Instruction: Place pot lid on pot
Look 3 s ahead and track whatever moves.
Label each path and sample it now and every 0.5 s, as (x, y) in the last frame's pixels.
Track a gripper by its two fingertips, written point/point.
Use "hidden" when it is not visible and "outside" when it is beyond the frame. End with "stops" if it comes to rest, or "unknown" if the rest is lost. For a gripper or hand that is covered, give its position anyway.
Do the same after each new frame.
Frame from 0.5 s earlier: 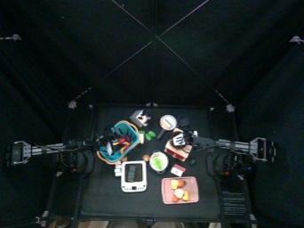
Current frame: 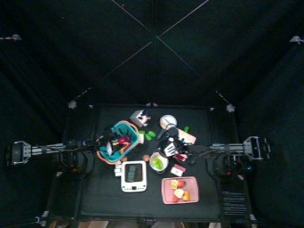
robot's right gripper: (164, 148)/(170, 145) (155, 160)/(161, 155) stops

